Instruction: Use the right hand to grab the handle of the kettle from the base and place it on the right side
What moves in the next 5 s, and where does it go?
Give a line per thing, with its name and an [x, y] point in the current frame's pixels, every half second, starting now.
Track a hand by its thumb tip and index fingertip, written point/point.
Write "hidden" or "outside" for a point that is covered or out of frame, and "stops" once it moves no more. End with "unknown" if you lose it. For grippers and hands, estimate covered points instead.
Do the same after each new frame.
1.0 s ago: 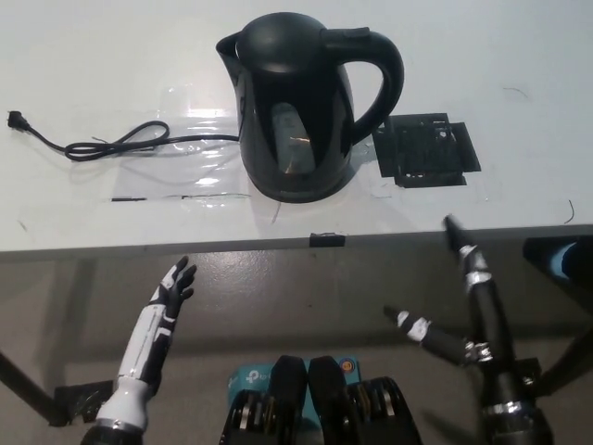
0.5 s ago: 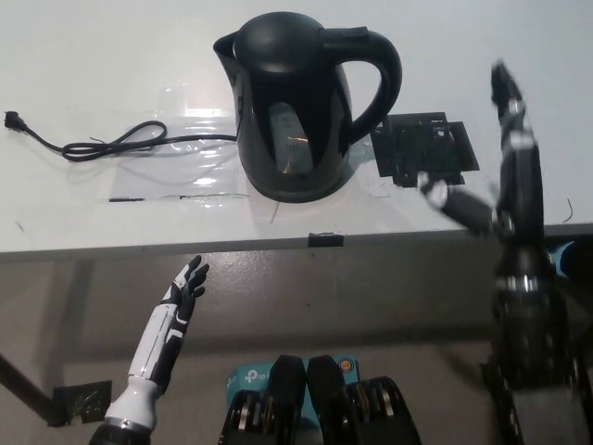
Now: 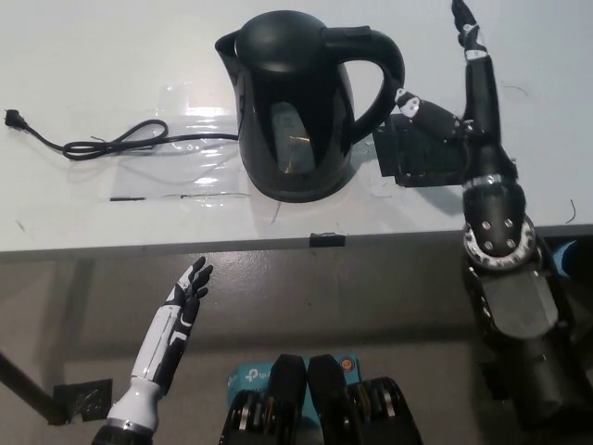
black electric kettle: [300, 104] [300, 104] [300, 104] [300, 104] [302, 103] [308, 88] [332, 70] [382, 24] [441, 11] [442, 52] [455, 86]
left hand: [193, 294]/[204, 258] [196, 297]/[207, 259] [197, 299]/[208, 259] [198, 301]/[209, 260] [199, 302]/[210, 261] [201, 306]/[211, 265] [202, 315]/[213, 274] [199, 324]/[211, 285] [190, 322]/[203, 283] [181, 322]/[196, 284] [176, 326]/[192, 287]
right hand: [393, 89]/[456, 0] [372, 89]/[430, 9] [367, 84]/[428, 4] [362, 68]/[421, 0] [367, 62]/[405, 0] [369, 50]/[389, 13] [397, 44]/[415, 11] [456, 11]/[478, 0] [518, 0]/[542, 0] [509, 25]/[536, 1] [517, 50]/[531, 5]

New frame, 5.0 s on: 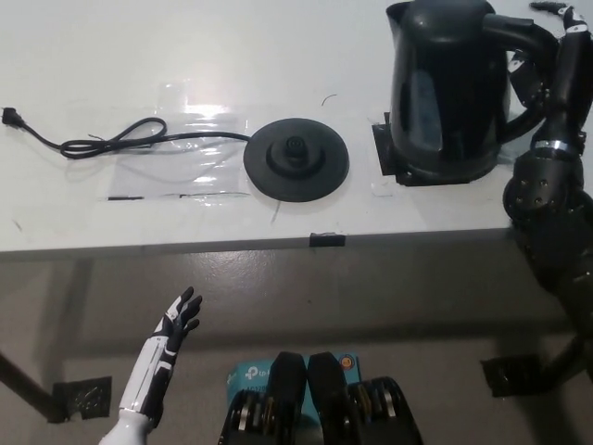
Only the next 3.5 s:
black electric kettle: [455, 86] [451, 90] [431, 86] stops
left hand: [176, 326]/[192, 287] [173, 330]/[189, 291] [171, 329]/[187, 290] [170, 323]/[186, 284] [172, 321]/[188, 283] [176, 314]/[192, 276] [182, 319]/[197, 280] [183, 329]/[197, 290]
right hand: [517, 50]/[531, 5] [511, 69]/[558, 0] [481, 95]/[522, 32] [456, 163]/[508, 64] [476, 167]/[567, 88] [391, 302]/[473, 192] [376, 358]/[427, 260] [390, 368]/[441, 271]

